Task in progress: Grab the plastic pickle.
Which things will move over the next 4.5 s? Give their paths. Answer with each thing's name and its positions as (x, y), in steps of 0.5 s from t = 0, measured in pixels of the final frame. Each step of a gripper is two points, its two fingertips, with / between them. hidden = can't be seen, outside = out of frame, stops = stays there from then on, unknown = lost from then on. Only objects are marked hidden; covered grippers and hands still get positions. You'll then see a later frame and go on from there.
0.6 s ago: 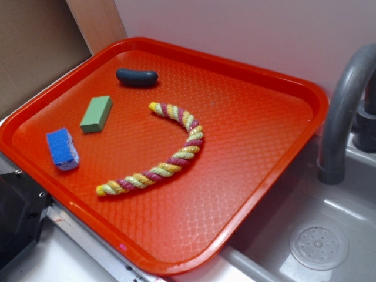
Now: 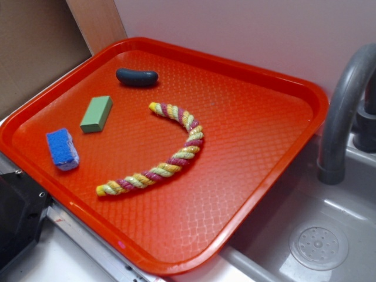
dark green plastic pickle: (137, 78) (137, 78) (137, 78) (137, 78) (136, 78) (134, 78) (135, 76) (138, 71) (139, 66) (112, 29)
robot's right gripper: outside/(20, 22) (52, 41)/(101, 35) (98, 56)/(135, 35) (117, 68)/(144, 47) (129, 84)/(156, 64) (136, 95)/(164, 76) (143, 96)/(167, 79) (150, 89)/(169, 78) (148, 74)/(172, 68) (125, 31)/(151, 27)

